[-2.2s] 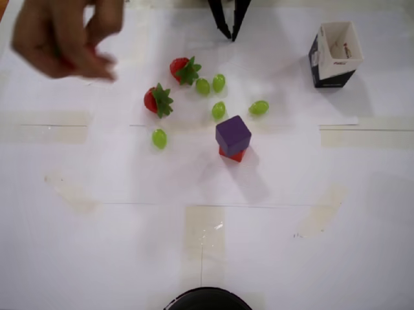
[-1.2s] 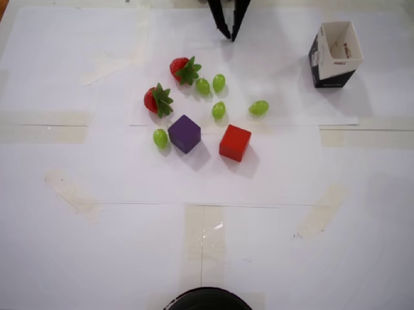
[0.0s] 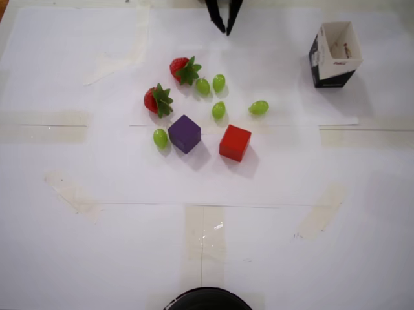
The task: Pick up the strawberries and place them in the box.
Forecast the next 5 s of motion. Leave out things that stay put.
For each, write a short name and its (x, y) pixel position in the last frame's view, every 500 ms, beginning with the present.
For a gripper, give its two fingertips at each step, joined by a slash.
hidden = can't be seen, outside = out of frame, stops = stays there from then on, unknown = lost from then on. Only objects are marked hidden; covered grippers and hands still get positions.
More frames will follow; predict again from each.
red toy strawberry: (185, 70) (185, 70) (185, 70) (183, 70) (182, 70) (181, 70) (184, 66) (216, 48) (255, 28) (294, 7) (344, 10)
black robot gripper: (223, 32)/(228, 34) (204, 43)/(217, 40) (186, 54)/(205, 45) (173, 66)/(199, 54) (162, 79)/(193, 64) (164, 80)/(193, 66) (172, 77)/(194, 66) (204, 62)/(224, 51) (242, 44)/(260, 33) (279, 25)/(297, 14) (336, 30)/(343, 18)

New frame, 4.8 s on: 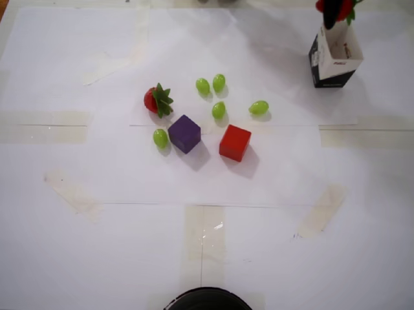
red toy strawberry: (336, 8) (355, 14) (347, 38) stops
red toy strawberry: (158, 100) (158, 100) (158, 100) (158, 100) (158, 100) (158, 100) (158, 100) (158, 100) (158, 100) (160, 99) (174, 86)
black robot gripper: (329, 28)/(336, 15) (347, 34)/(353, 21) (343, 45)/(348, 37) (305, 43)/(325, 20) (170, 49)/(210, 29) (121, 85)/(164, 68) (135, 110)/(173, 95) (138, 107)/(172, 97) (138, 108)/(172, 97) (145, 108)/(171, 97) (160, 97)/(183, 86)

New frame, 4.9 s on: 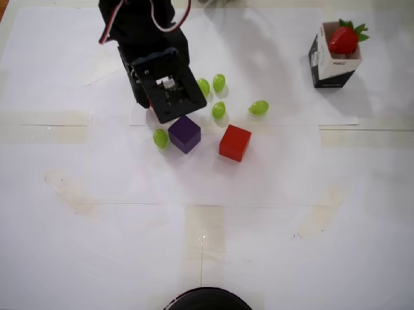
red toy strawberry: (347, 37) (347, 37) (345, 40) (343, 44) (341, 48) hidden hidden hidden hidden hidden hidden
red toy strawberry: (160, 98) (230, 39) (277, 20) (306, 27) (336, 34) (348, 39) (347, 44) (347, 48) stops
black robot gripper: (146, 107)/(170, 96) (213, 55)/(235, 43) (260, 38)/(278, 25) (292, 46)/(306, 32) (325, 54)/(334, 39) (310, 49)/(316, 38) (263, 36)/(269, 32) (217, 23)/(221, 26) (217, 33)/(222, 36) (218, 43)/(222, 46) (217, 41)/(221, 44)

